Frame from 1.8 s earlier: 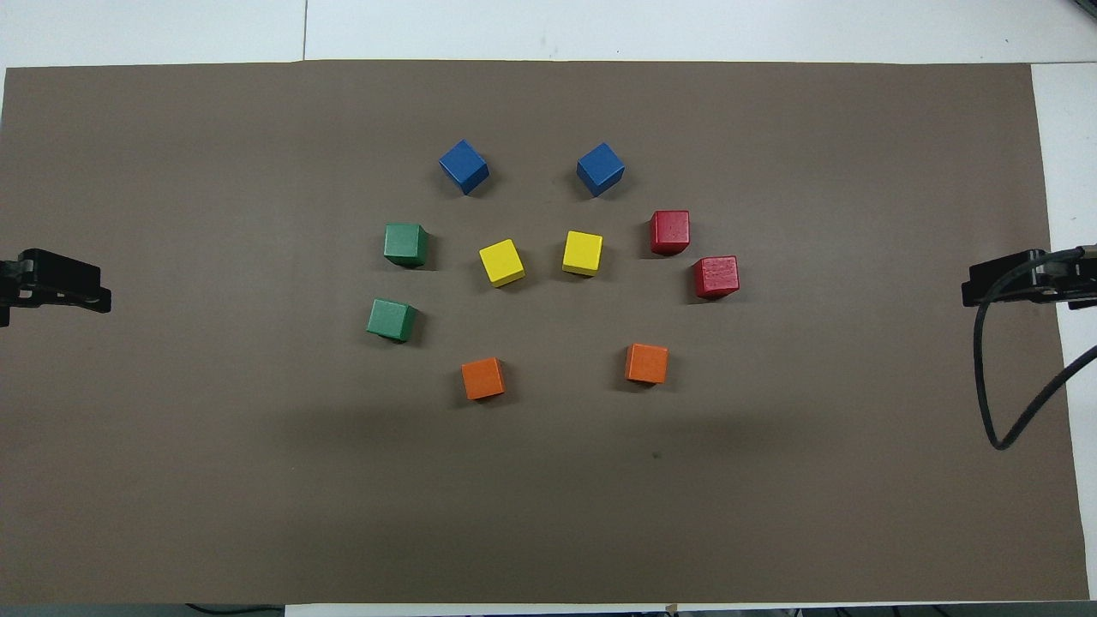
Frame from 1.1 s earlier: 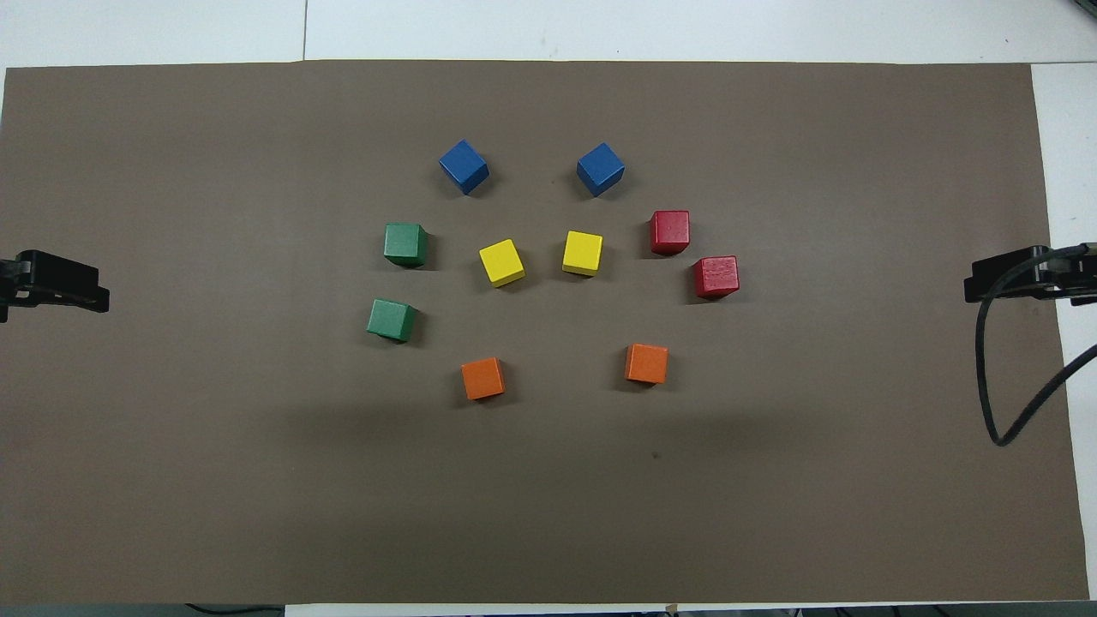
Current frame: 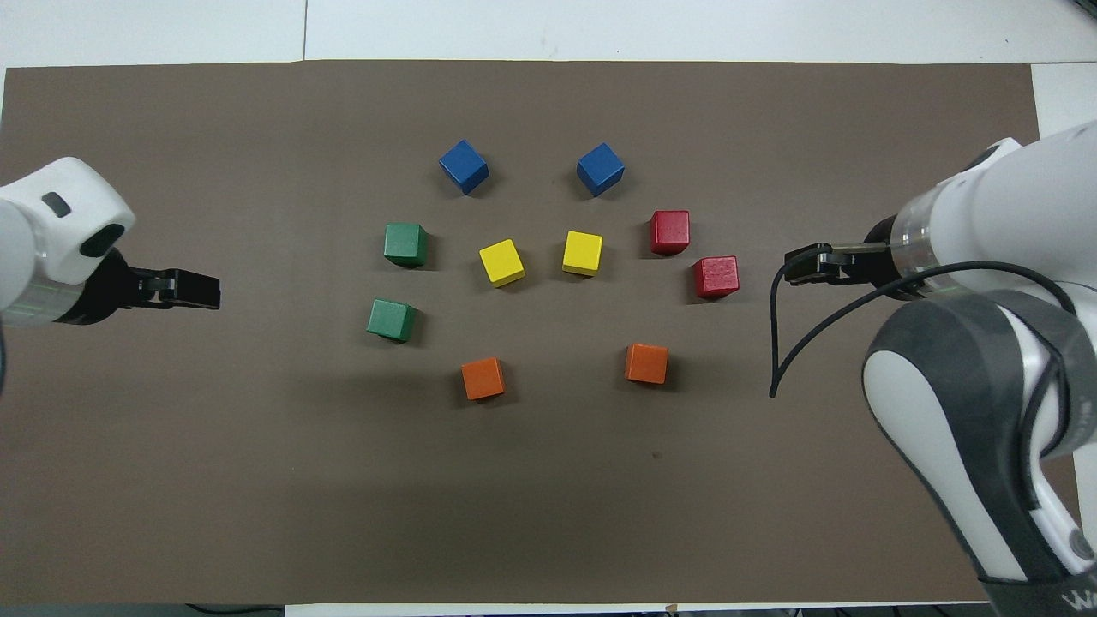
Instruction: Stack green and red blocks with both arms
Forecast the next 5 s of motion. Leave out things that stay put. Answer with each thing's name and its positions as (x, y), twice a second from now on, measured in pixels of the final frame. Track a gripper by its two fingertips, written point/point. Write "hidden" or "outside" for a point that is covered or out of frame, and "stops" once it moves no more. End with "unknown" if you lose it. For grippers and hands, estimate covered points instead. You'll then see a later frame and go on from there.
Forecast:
green block: (391, 320) (391, 320) (391, 320) (391, 320) (391, 320) (395, 320) (392, 317) (285, 297) (166, 307) (153, 327) (162, 345)
red block: (716, 276) (716, 276) (716, 276) (716, 276) (716, 276) (748, 262) (836, 243) (862, 254) (855, 260) stops
robot's left gripper: (208, 297)/(125, 298) (330, 294)/(261, 289) (384, 297)/(319, 295) (396, 303)/(333, 301) (420, 310)/(361, 309) (423, 313)/(370, 311) (411, 312)/(377, 311) (311, 277)/(271, 282) (183, 295)/(142, 296) (188, 326)/(152, 325) (184, 338)/(148, 338)
robot's right gripper: (879, 279)/(798, 276) (824, 263)/(755, 260) (774, 260)/(709, 261) (762, 260)/(701, 261) (736, 271)/(677, 272) (743, 268)/(709, 269) (863, 230)/(827, 232) (884, 250)/(849, 252) (875, 255)/(841, 257) (882, 256)/(829, 260) (910, 223)/(841, 228)

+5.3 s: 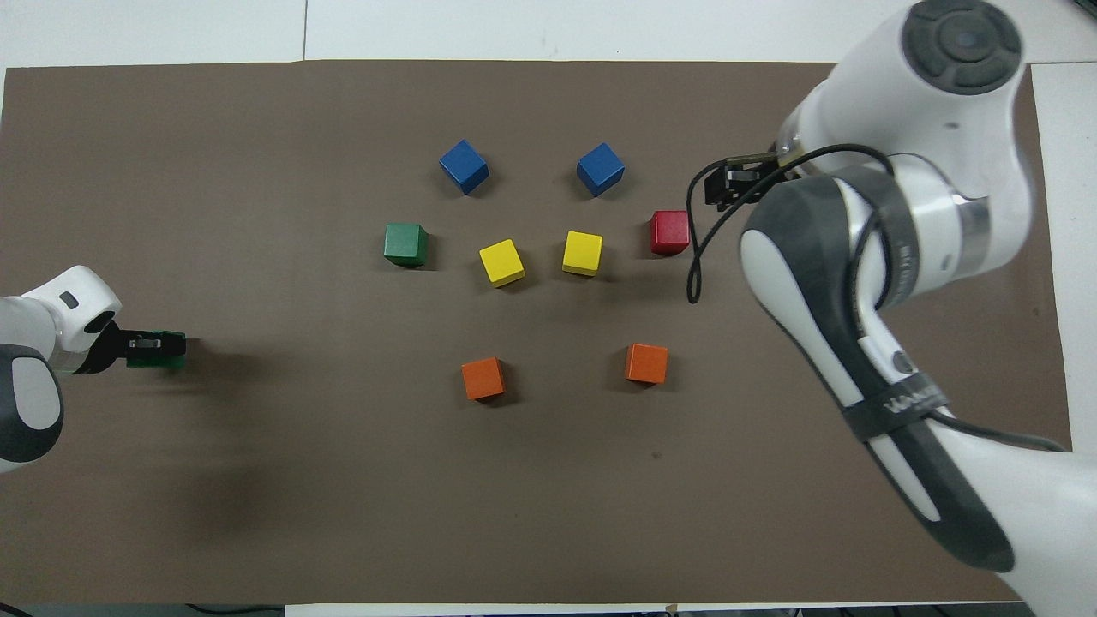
green block: (405, 243) (405, 243) (405, 243) (405, 243) (405, 243) (405, 243) (405, 243) (405, 243) (405, 245) (391, 245) (292, 252)
red block: (670, 231) (670, 231) (670, 231) (670, 231) (687, 233) (711, 235) (846, 228) (890, 233) (879, 242) stops
robot's left gripper: (176, 343)/(142, 344) (182, 349)/(148, 351) (180, 348)/(138, 349) (174, 336)/(113, 337) (246, 246)/(178, 250) (376, 238)/(311, 238) (423, 234)/(363, 233) (421, 225)/(361, 221) (430, 234)/(372, 229) (421, 242)/(388, 239) (300, 234)/(261, 233)
robot's right gripper: (800, 200)/(726, 202) (730, 187)/(664, 183) (704, 193)/(641, 185) (705, 212)/(644, 209) (701, 229)/(643, 226) (719, 235)/(683, 235) (908, 223)/(865, 229) (907, 239)/(868, 244) (898, 244)/(860, 247) stops

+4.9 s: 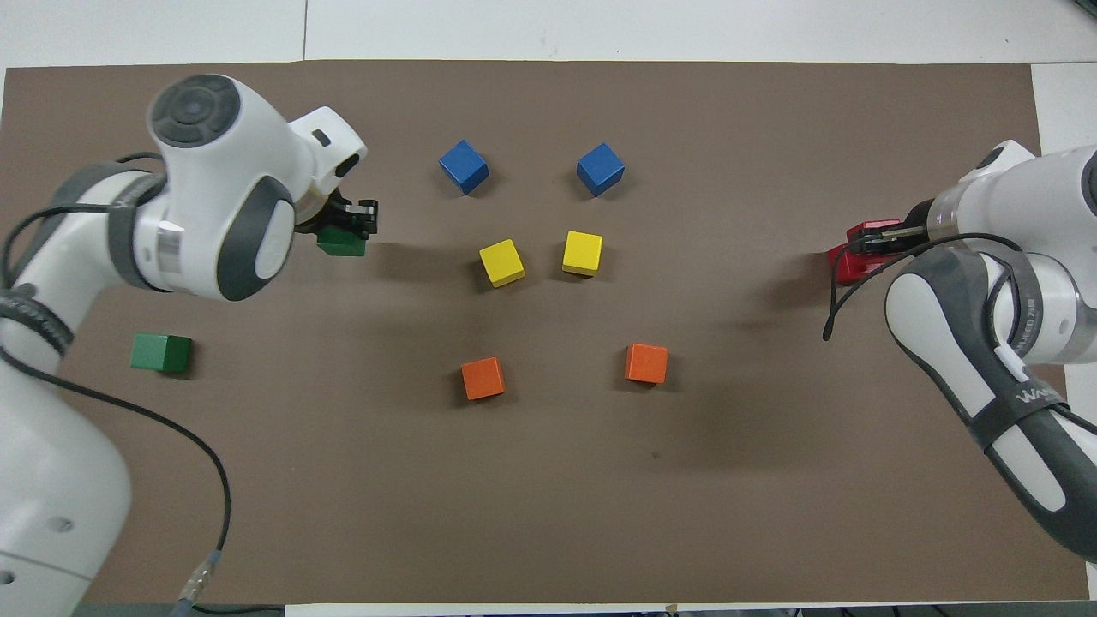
green block: (343, 236) (169, 289) (129, 319) (126, 334) (135, 343) stops
robot's left gripper: (356, 229)/(319, 229) (192, 283)/(153, 278) (143, 319)/(106, 314) (147, 331)/(111, 326) (155, 341)/(120, 337) (149, 348)/(105, 340) (148, 350)/(87, 338) (104, 325)/(32, 318) (61, 315)/outside (48, 307)/outside (97, 298)/(4, 294)
robot's right gripper: (894, 244)/(857, 246) (889, 249)/(853, 252) (889, 251)/(853, 253) (894, 252)/(858, 254) (892, 253)/(856, 255) (893, 252)/(854, 254) (909, 250)/(846, 254) (934, 244)/(865, 248) (1023, 286)/(935, 292) (1095, 299)/(995, 305) (1079, 284)/(983, 289)

